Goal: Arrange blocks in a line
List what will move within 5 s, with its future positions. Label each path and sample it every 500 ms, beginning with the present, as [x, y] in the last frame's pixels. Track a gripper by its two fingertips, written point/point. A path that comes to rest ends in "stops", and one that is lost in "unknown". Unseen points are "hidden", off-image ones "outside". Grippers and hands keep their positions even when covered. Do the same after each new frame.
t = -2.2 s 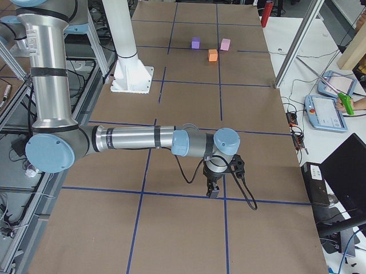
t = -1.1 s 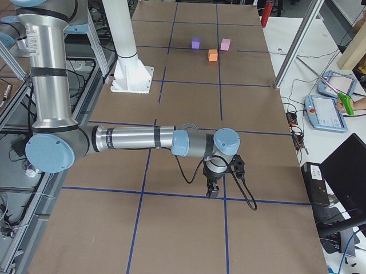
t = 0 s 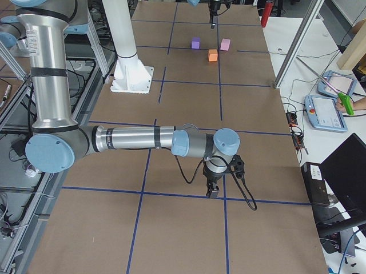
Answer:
orange block: [213, 55] [213, 55] [213, 55] [213, 55] [213, 55] [213, 55] [213, 55] [214, 53] [216, 52] [216, 43] [217, 29]
robot's left gripper: [209, 25]/[210, 30] [207, 41]/[208, 47] [208, 46]/[210, 53] [209, 48]/[211, 55] [210, 49]/[212, 56] [209, 52]/[211, 58] [208, 54]/[210, 61] [208, 54]/[210, 61] [210, 54]/[211, 58] [209, 43]/[210, 47] [211, 25]/[212, 29]

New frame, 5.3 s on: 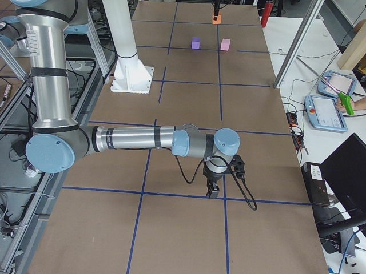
orange block: [217, 19] [215, 27] [214, 32] [214, 36] [214, 40] [213, 41] stops
robot's left gripper: [213, 19]/[213, 23] [212, 26]/[212, 30] [210, 35]/[209, 38] [210, 38]/[209, 42] [211, 40]/[210, 43] [210, 41]/[209, 45] [209, 42]/[208, 46] [210, 42]/[208, 46] [211, 40]/[209, 46] [214, 34]/[213, 40] [220, 14]/[220, 20]

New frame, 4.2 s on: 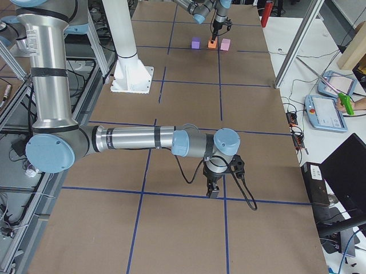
robot's left gripper: [211, 39]/[209, 45] [217, 25]/[216, 31] [220, 5]/[219, 11] outside outside outside stops

